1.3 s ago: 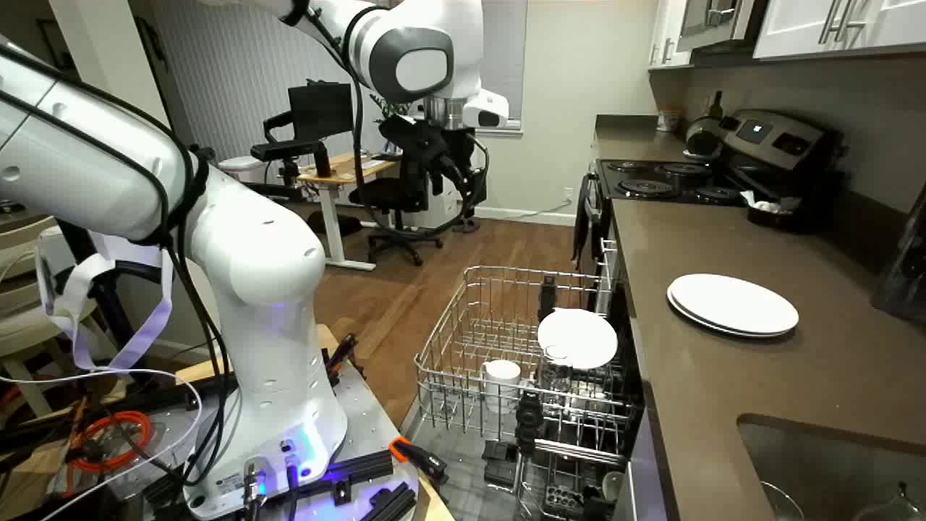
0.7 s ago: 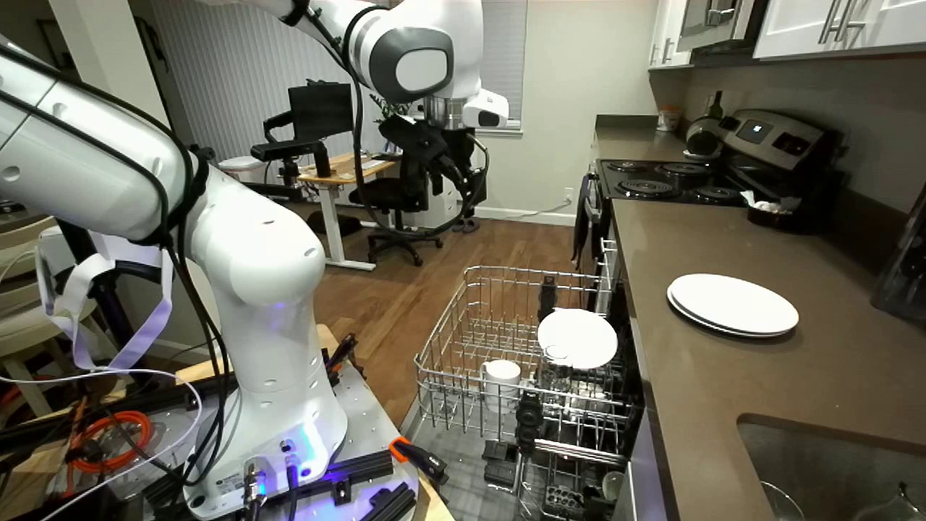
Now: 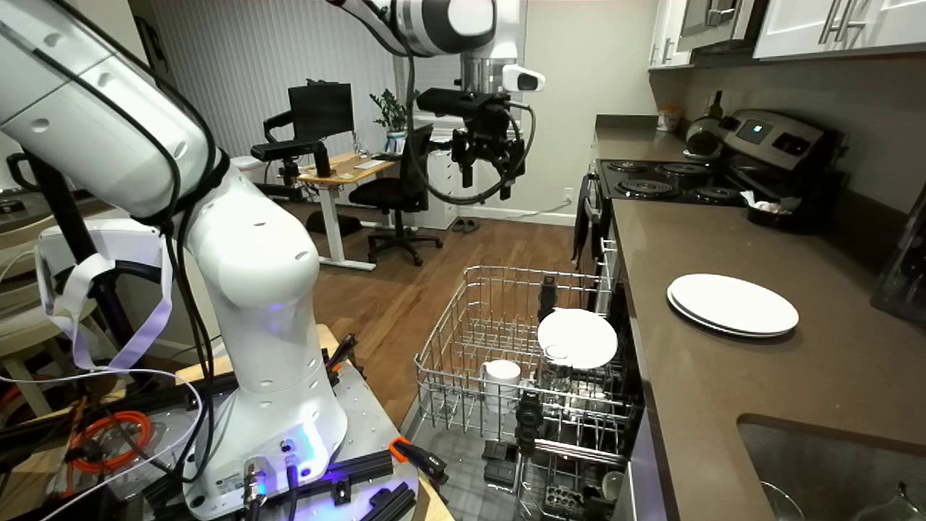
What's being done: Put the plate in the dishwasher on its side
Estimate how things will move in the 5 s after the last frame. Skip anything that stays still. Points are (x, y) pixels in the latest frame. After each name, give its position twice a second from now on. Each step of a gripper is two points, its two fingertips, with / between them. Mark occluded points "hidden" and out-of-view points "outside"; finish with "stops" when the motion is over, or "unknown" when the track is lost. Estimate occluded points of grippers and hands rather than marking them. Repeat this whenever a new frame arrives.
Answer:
small white plate: (577, 339) (577, 339) (577, 339) (577, 339) (577, 339) (577, 339) (577, 339) (577, 339) (579, 339) (580, 334) (575, 317)
gripper: (502, 200)/(468, 189) (549, 189)/(510, 193) (566, 203)/(529, 213) (569, 208)/(538, 220) (559, 253)/(540, 266) (576, 282)/(561, 295) (575, 293)/(561, 302) (561, 304)/(546, 313) (562, 317)/(550, 328) (564, 328)/(559, 332) (558, 299)/(556, 300)

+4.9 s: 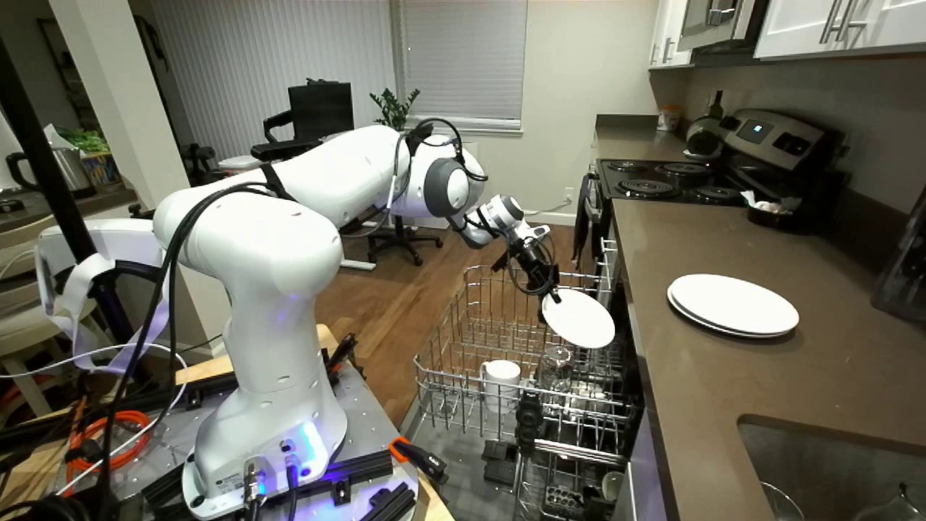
small white plate: (577, 318) (561, 309) (544, 300) (528, 292) (512, 291) (497, 290) (491, 297) (492, 306) (494, 313) stops
gripper: (560, 304)/(558, 306) (539, 274)/(536, 275) (522, 271)/(520, 271) (518, 271)/(514, 272) (499, 267)/(495, 267) (490, 267)/(487, 266) (485, 280)/(482, 279) (486, 283)/(483, 282) (490, 299)/(487, 298) (493, 301)/(488, 299) (498, 293)/(478, 286)

